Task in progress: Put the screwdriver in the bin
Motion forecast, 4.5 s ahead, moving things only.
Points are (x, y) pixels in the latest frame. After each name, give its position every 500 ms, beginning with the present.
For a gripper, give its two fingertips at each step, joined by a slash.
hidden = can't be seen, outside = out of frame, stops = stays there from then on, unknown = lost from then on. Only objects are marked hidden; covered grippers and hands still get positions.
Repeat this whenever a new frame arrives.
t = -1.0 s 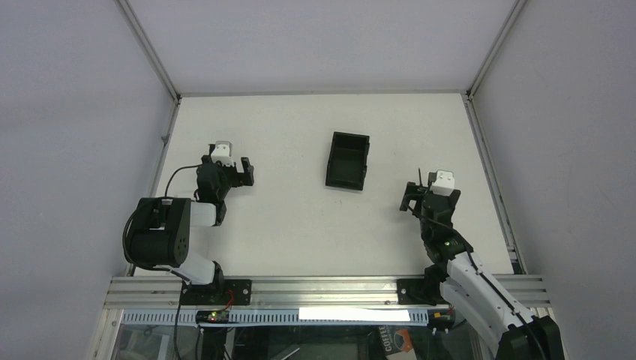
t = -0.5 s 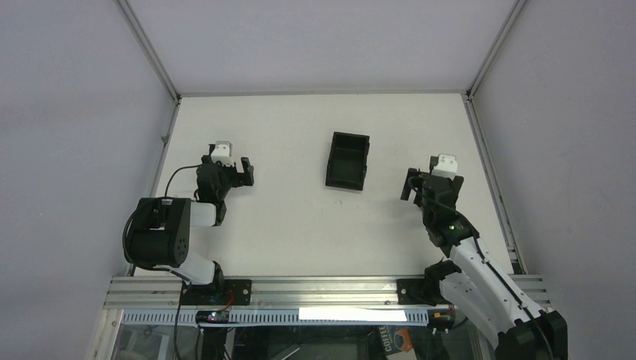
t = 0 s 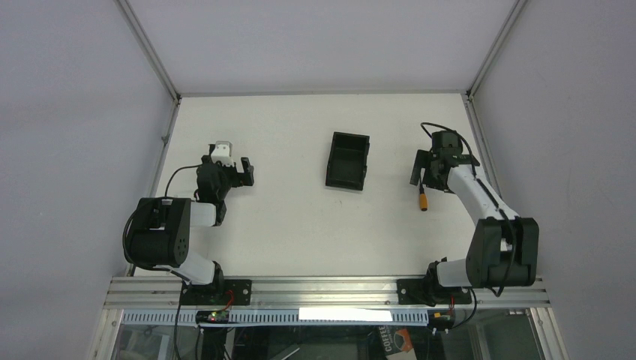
orange-handled screwdriver: (422, 192) (422, 192) (423, 175) (357, 148) (350, 154) (349, 158) (349, 165) stops
right gripper: (413, 184)/(447, 191) (416, 194)/(427, 196) (419, 182)/(429, 184) (356, 159)/(366, 157) (348, 164)/(358, 162) (347, 167)/(357, 165) (345, 172)/(358, 168) (354, 161)/(380, 159) (388, 140)/(425, 147) (431, 150)/(465, 161)

